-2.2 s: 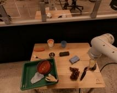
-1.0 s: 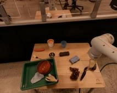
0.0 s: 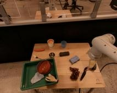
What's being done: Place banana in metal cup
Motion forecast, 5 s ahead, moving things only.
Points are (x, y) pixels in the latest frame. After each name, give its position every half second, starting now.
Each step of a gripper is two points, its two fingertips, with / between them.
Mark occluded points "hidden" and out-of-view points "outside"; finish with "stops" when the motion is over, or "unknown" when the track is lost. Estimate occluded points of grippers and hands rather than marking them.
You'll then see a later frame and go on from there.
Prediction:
robot's right gripper: (89, 68)/(86, 55) (84, 72)/(78, 58) (79, 79)/(70, 64) (77, 79)/(68, 64) (68, 79)/(57, 66) (67, 80)/(56, 68) (65, 83)/(55, 72) (63, 85)/(53, 74) (60, 88)/(49, 77) (59, 88)/(49, 79) (58, 87)/(51, 81)

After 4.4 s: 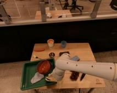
peeled toy banana: (51, 78) (51, 78) (52, 78) (52, 78) (54, 76) (55, 74) (58, 71) (58, 70) (59, 67) (61, 58) (59, 56)
robot's right gripper: (59, 88)/(48, 79) (58, 87)/(51, 81) (59, 87)/(51, 81) (58, 85)/(53, 81) (57, 83)/(55, 82) (58, 79)/(57, 77) (61, 73)/(60, 71) (61, 73)/(60, 71) (62, 70)/(61, 68) (64, 62)/(63, 60) (61, 59)/(61, 57)

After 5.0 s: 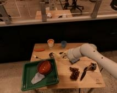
peeled toy banana: (59, 56) (57, 54) (55, 53) (51, 53) (48, 53) (49, 52) (50, 51) (51, 51) (52, 52) (52, 53) (52, 53)
robot's right gripper: (61, 59)/(61, 57) (61, 59)/(61, 57) (59, 56)/(58, 54) (54, 56)/(53, 54) (51, 56)/(51, 54) (52, 54)/(51, 53) (53, 54)/(52, 52) (54, 54)/(54, 52) (55, 55)/(55, 53) (55, 55)/(55, 53) (55, 56)/(54, 54)

